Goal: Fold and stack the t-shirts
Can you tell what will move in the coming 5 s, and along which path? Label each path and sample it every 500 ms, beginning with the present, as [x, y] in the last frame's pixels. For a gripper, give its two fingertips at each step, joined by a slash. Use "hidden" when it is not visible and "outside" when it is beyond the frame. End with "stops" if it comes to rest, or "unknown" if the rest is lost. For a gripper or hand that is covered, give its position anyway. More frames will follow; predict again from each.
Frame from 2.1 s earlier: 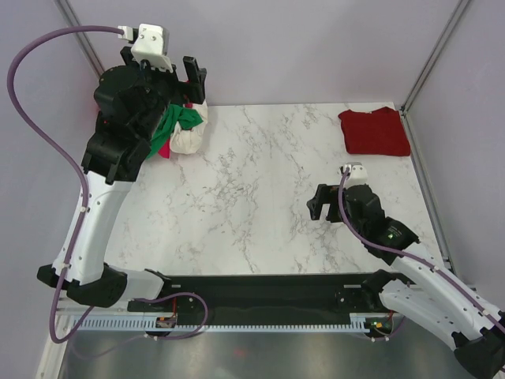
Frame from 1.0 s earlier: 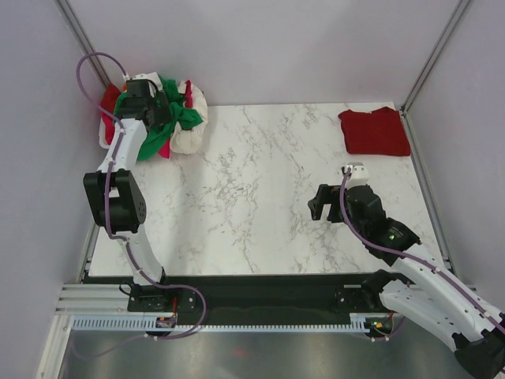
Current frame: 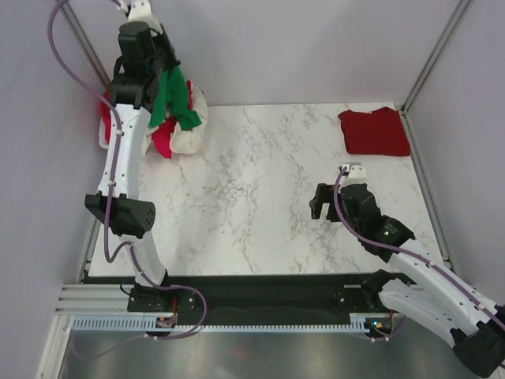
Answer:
green t-shirt: [170, 96] [224, 157] [261, 299] [267, 321] [266, 320] [265, 300] [265, 207] [267, 205] [267, 205] [267, 205] [271, 202]
robot's left gripper: [172, 49]/[172, 49] [149, 52]/[179, 50] [195, 188]/[219, 184] [195, 200]/[217, 200] [193, 200]/[216, 200] [193, 201]/[215, 202] [193, 202]/[215, 203] [180, 198]/[205, 196] [176, 197]/[201, 195] [157, 198]/[184, 192] [169, 197]/[193, 191]
robot's right gripper: [310, 202]/[337, 201] [327, 190]/[355, 195] [341, 188]/[369, 196] [278, 266]/[300, 255] [272, 290]/[286, 280] [269, 245]/[269, 245] [284, 211]/[311, 204] [231, 253]/[253, 238] [220, 252]/[239, 237] [223, 258]/[231, 251] [263, 245]/[263, 245]

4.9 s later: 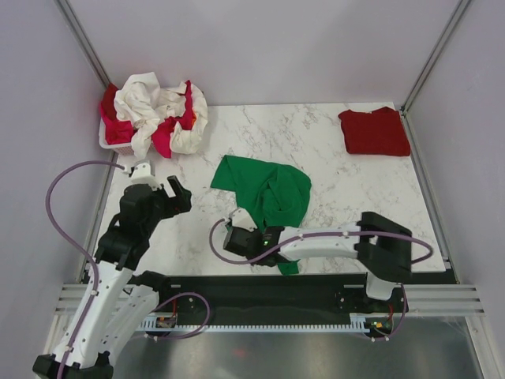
green t-shirt: [270, 202] [279, 202] [283, 203] [286, 203] [291, 200] [281, 176] [320, 196] [305, 218] [295, 219] [302, 219] [274, 210]
robot's left gripper: [164, 198]/[189, 192] [200, 200]/[220, 193] [207, 188]/[224, 183] [212, 194]/[223, 191] [220, 197]/[220, 197] [199, 149]/[199, 149] [161, 164]/[161, 164] [127, 164]/[127, 164] [96, 176]/[96, 176] [133, 141]/[133, 141] [182, 151]/[206, 155]
robot's right gripper: [254, 251]/[254, 251] [307, 225]/[307, 225] [316, 218]/[316, 218] [321, 215]/[321, 215] [323, 211]/[323, 211] [356, 145]/[356, 145] [467, 151]/[467, 151] outside outside [479, 86]/[479, 86] [309, 111]/[333, 109]

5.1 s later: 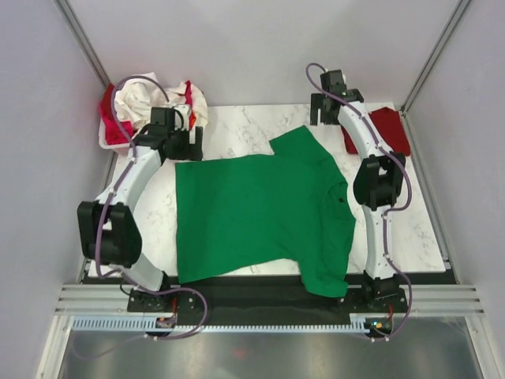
green t-shirt: [269, 208] [268, 208] [268, 208] [268, 208] [274, 197] [276, 193] stops
robot's left gripper: [178, 153]/[203, 155] [174, 156]/[200, 155] [198, 211]/[220, 209] [193, 205]/[217, 205] [189, 204]/[213, 205] [188, 206]/[211, 205] [195, 240]/[212, 236] [186, 253]/[201, 244] [192, 249]/[194, 247] [200, 229]/[200, 229] [198, 222]/[198, 222]
robot's right gripper: [317, 123]/[341, 123] [320, 134]/[347, 138] [301, 171]/[323, 175] [281, 145]/[299, 150] [286, 121]/[302, 127] [292, 119]/[309, 127] [323, 94]/[345, 102] [319, 140]/[341, 147] [319, 144]/[342, 151] [323, 204]/[346, 215] [314, 250]/[337, 256]

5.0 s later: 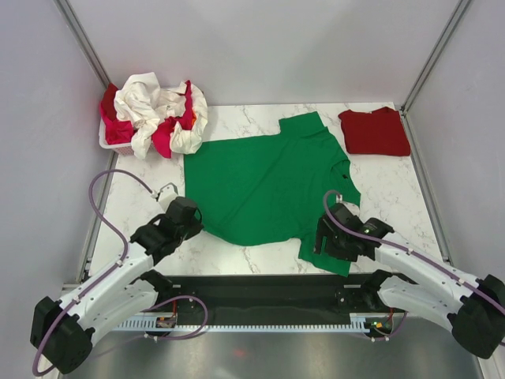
green t-shirt: [278, 190] [278, 190] [278, 190] [277, 188] [274, 180] [273, 175] [274, 172] stops
robot's left gripper: [198, 222]/[198, 222] [198, 223]/[198, 223] [199, 223]/[199, 223] [197, 222]/[197, 222] [193, 213]/[193, 213] [194, 198]/[194, 198] [193, 191]/[193, 191] [192, 186]/[192, 186] [180, 173]/[199, 164] [181, 214]/[199, 203] [186, 221]/[200, 211]
robot's right gripper: [314, 252]/[336, 257] [323, 266]/[333, 268] [327, 265]/[328, 265] [327, 254]/[327, 254] [317, 209]/[317, 209] [318, 177]/[318, 177] [321, 166]/[321, 166] [322, 157]/[322, 157] [317, 132]/[340, 136] [338, 182]/[363, 191] [340, 193]/[363, 204]

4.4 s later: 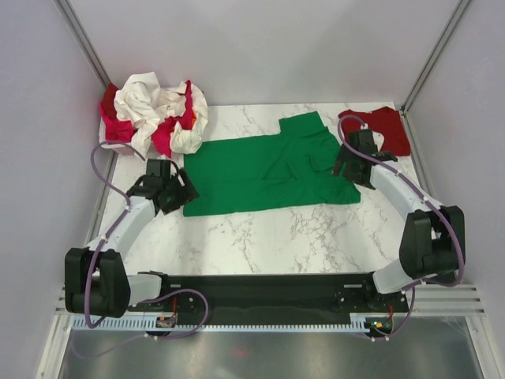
green t-shirt: [274, 170] [274, 170] [274, 170] [274, 171] [275, 180] [277, 194] stops
robot's left gripper: [179, 206]/[198, 195] [185, 222]/[200, 211] [192, 212]/[193, 211] [190, 211]/[190, 211] [185, 210]/[185, 210] [186, 224]/[191, 219] [170, 208]/[192, 197] stops
robot's right gripper: [337, 175]/[362, 184] [341, 192]/[364, 203] [345, 198]/[360, 206] [355, 200]/[355, 200] [360, 206]/[360, 206] [354, 212]/[369, 227] [344, 187]/[362, 201] [320, 196]/[331, 200] [319, 196]/[325, 198] [324, 196]/[324, 196] [322, 170]/[340, 173]

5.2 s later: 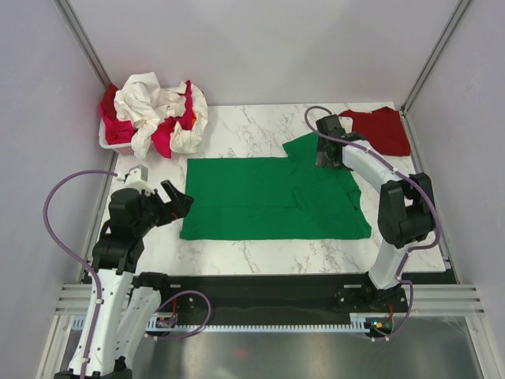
robot's left gripper: [169, 206]/[191, 198] [169, 206]/[191, 198] [168, 206]/[191, 198] [168, 206]/[191, 198] [176, 196]/[194, 188] [180, 169]/[193, 163] [182, 156]/[197, 151] [186, 169]/[200, 161] [189, 165]/[200, 158] [197, 163]/[197, 163] [194, 156]/[194, 156]
robot's right gripper: [325, 166]/[346, 168] [312, 131]/[331, 134] [314, 131]/[331, 135] [318, 132]/[319, 132] [325, 134]/[325, 134] [323, 138]/[323, 138] [321, 134]/[321, 134] stops

